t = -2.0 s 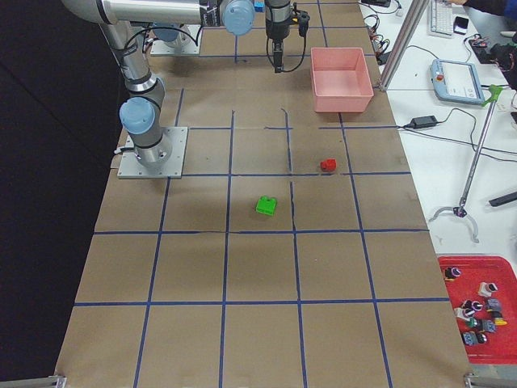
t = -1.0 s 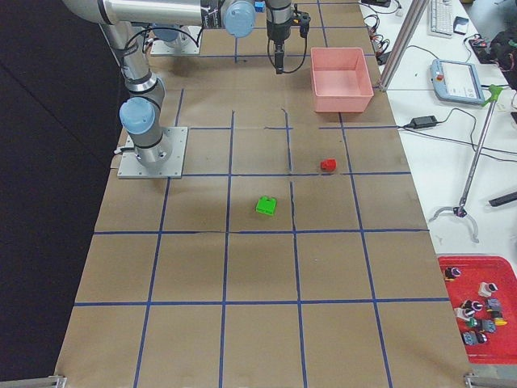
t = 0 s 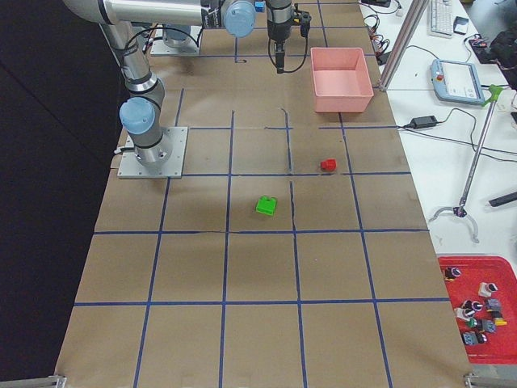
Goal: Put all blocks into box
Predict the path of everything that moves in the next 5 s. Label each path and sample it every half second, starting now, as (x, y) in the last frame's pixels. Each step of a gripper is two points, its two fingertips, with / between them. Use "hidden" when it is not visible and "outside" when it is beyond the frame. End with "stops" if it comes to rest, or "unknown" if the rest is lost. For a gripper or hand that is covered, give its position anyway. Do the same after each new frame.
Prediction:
robot's left gripper: outside outside outside outside outside/(263, 1) (263, 2)/(258, 9) (261, 5)/(256, 12) (261, 6)/(257, 11) (263, 2)/(260, 7) outside outside
robot's right gripper: (281, 56)/(281, 73) (286, 59)/(286, 76) (292, 90)/(297, 108) (279, 138)/(282, 159) (274, 166)/(275, 187) (269, 184)/(267, 205) (269, 189)/(268, 210) (268, 195)/(266, 216) stops

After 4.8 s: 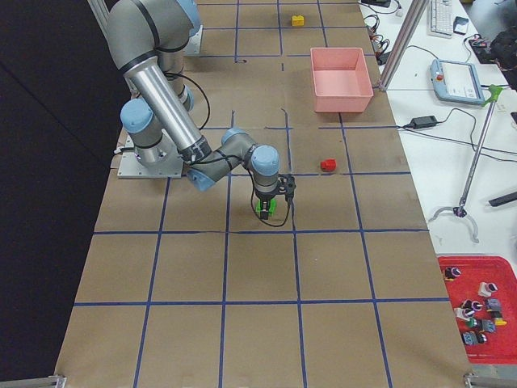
green block: (266, 205) (267, 207) (271, 204) (283, 192) (313, 159) (333, 122) (344, 83) (345, 60) (338, 55) (333, 70) (329, 84)
blue block: hidden hidden (326, 12) (337, 45) hidden hidden (333, 73) stops
robot's left gripper: outside outside (333, 10)/(335, 16) (339, 43)/(342, 50) (338, 53)/(341, 60) (341, 39)/(345, 51) (344, 15)/(348, 26) outside/(340, 8) outside outside/(308, 4) (305, 5)/(306, 14)
robot's right gripper: (267, 196)/(264, 217) (267, 202)/(265, 216) (269, 201)/(268, 215) (281, 188)/(281, 202) (318, 154)/(322, 168) (331, 117)/(338, 129) (340, 78)/(347, 89) (347, 49)/(353, 59) (337, 49)/(342, 59) (336, 48)/(343, 62) (345, 60)/(354, 73)

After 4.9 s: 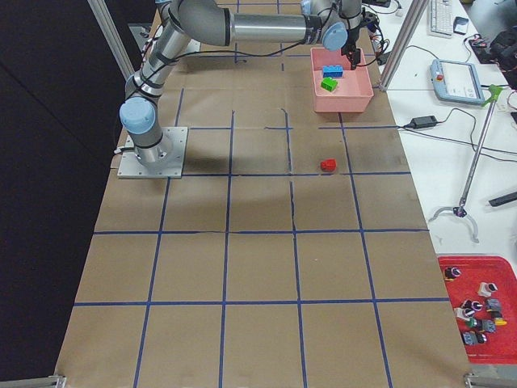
red block: (328, 165) (328, 165) (328, 165) (328, 165) (328, 165) (328, 165) (328, 165) (330, 162) (334, 157) (336, 135) (337, 109)
yellow block: hidden hidden (298, 20) (300, 18) (304, 14) (307, 9) hidden hidden (343, 44) (341, 53) (340, 63)
robot's left gripper: (305, 4)/(307, 13) (302, 11)/(304, 19) (299, 15)/(301, 23) (296, 17)/(298, 25) (298, 19)/(299, 22) (305, 12)/(305, 13) (313, 2)/(313, 3) (335, 3)/(336, 4) (340, 38)/(340, 39) (335, 62)/(335, 65) (338, 38)/(341, 47)
robot's right gripper: (345, 57)/(353, 71) (339, 83)/(345, 98) (328, 122)/(330, 139) (320, 145)/(320, 162) (320, 154)/(319, 171) (325, 157)/(325, 175) (327, 159)/(327, 176) (327, 160)/(328, 171) (332, 158)/(332, 164) (331, 146)/(332, 153) (338, 124)/(340, 131)

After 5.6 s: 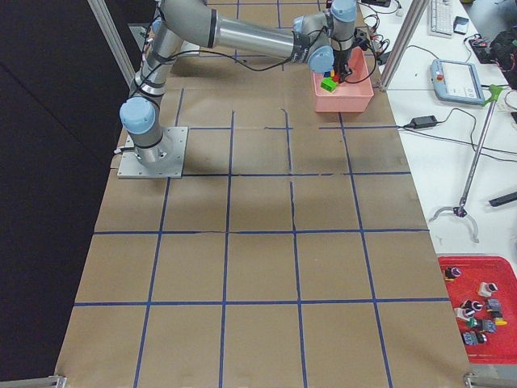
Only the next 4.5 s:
red block: (339, 77) hidden hidden (344, 86) stops
robot's left gripper: (328, 2)/(330, 10) outside outside outside stops
robot's right gripper: (338, 77)/(342, 83) (341, 61)/(344, 67) (349, 50)/(358, 61) (350, 44)/(361, 58) (344, 45)/(354, 60) (315, 39)/(323, 56) (285, 44)/(291, 60) (273, 54)/(278, 70) stops

